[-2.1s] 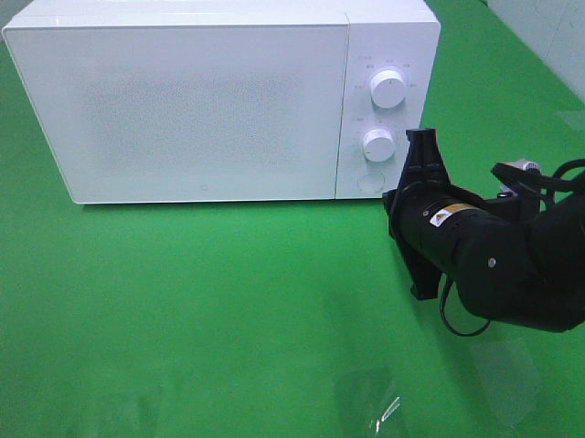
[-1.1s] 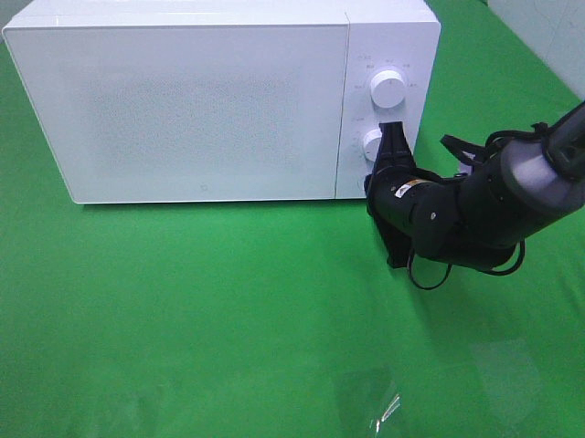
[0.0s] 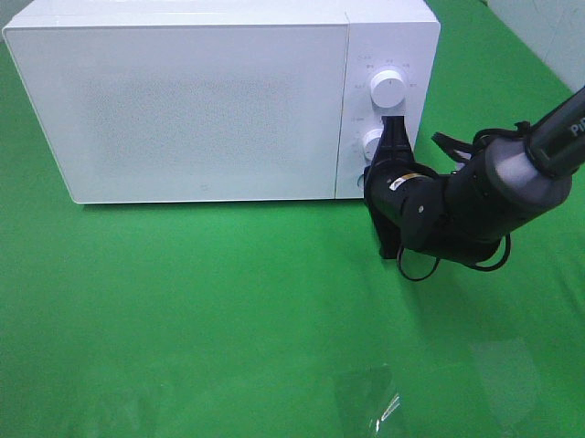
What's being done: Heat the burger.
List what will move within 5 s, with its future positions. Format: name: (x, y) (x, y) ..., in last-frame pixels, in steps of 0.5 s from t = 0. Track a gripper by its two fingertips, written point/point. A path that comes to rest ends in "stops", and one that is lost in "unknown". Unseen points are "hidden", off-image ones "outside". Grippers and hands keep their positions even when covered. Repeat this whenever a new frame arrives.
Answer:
white microwave door: (187, 113) (160, 151) (122, 186) (101, 201) stops
right gripper: (368, 176)/(368, 183) (366, 177)/(366, 183) (365, 178)/(365, 183) (367, 176)/(367, 183) (341, 180)/(343, 186) (333, 193)/(333, 209) (348, 189)/(356, 221) (368, 169)/(368, 216) (369, 158)/(369, 216) (357, 157)/(360, 222) (317, 136)/(326, 194)

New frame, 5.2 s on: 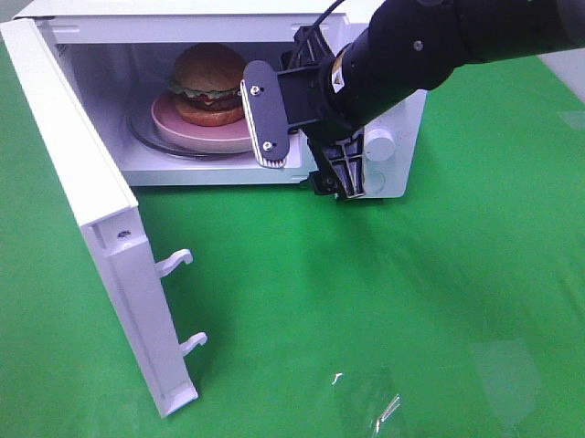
pink plate: (224, 115) (224, 115) (224, 115) (224, 115) (224, 115) (225, 117) (224, 122) (222, 128) (218, 131) (225, 135) (250, 147)
burger: (210, 85) (210, 85) (210, 85) (210, 85) (210, 85) (211, 87) (211, 92) (208, 97) (202, 100) (207, 101) (233, 110)
right gripper: (302, 128)/(312, 183) (260, 124)/(270, 182) (244, 127)/(253, 182) (233, 126)/(240, 180) (225, 130)/(229, 178) (227, 143)/(228, 163) (231, 148)/(232, 164) (236, 154)/(237, 166) (244, 157)/(247, 170) (265, 161)/(269, 175) (300, 173)/(305, 187)

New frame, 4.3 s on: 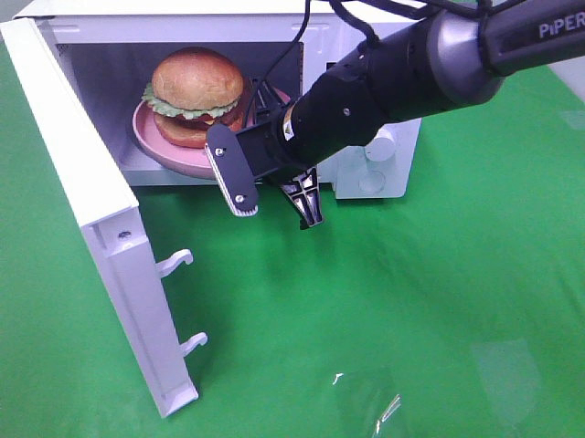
pink plate: (216, 130) (240, 142) (264, 154) (328, 177) (423, 196) (553, 194) (583, 180) hidden hidden hidden hidden
burger: (197, 98) (222, 106) (248, 115) (309, 135) (403, 148) (542, 150) hidden hidden hidden hidden hidden
right gripper: (250, 156)/(255, 170) (286, 168)/(291, 182) (322, 180)/(326, 194) (399, 205)/(403, 220) (477, 226)/(482, 241) outside outside outside outside outside outside

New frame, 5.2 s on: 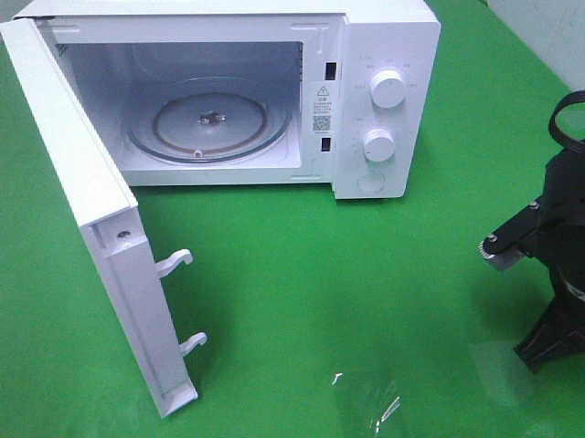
right gripper: outside outside (576, 308)/(569, 319) (581, 302)/(566, 318) (582, 291)/(559, 307) (583, 283)/(554, 297) outside outside outside outside outside

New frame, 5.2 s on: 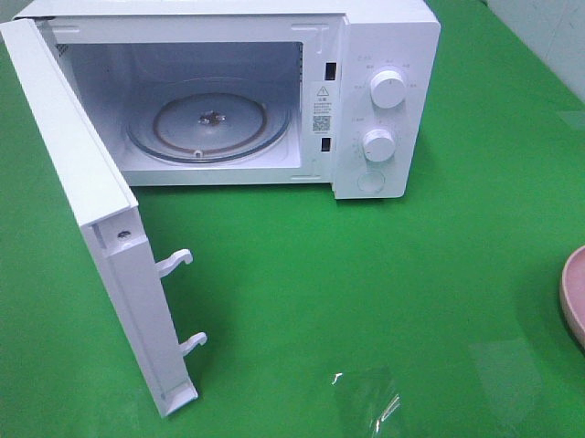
white microwave door: (101, 201) (101, 201) (101, 201) (101, 201) (101, 201) (101, 201) (101, 201) (115, 192) (151, 165) (182, 133) (187, 119)
left gripper: outside outside outside outside outside outside (32, 151)/(35, 158) (59, 160)/(62, 168) (114, 157)/(117, 164) (193, 141)/(196, 148) (239, 121)/(242, 128)

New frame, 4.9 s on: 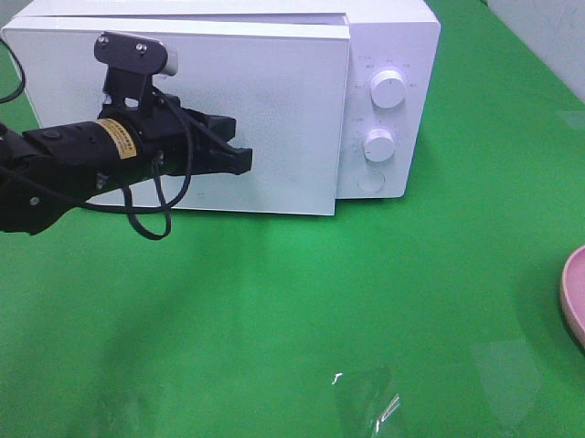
left gripper: (231, 123)/(235, 130) (270, 113)/(272, 120) (287, 111)/(291, 118) (303, 138)/(308, 143) (299, 173)/(307, 178) (190, 211)/(234, 226) (57, 224)/(154, 254) outside outside outside outside

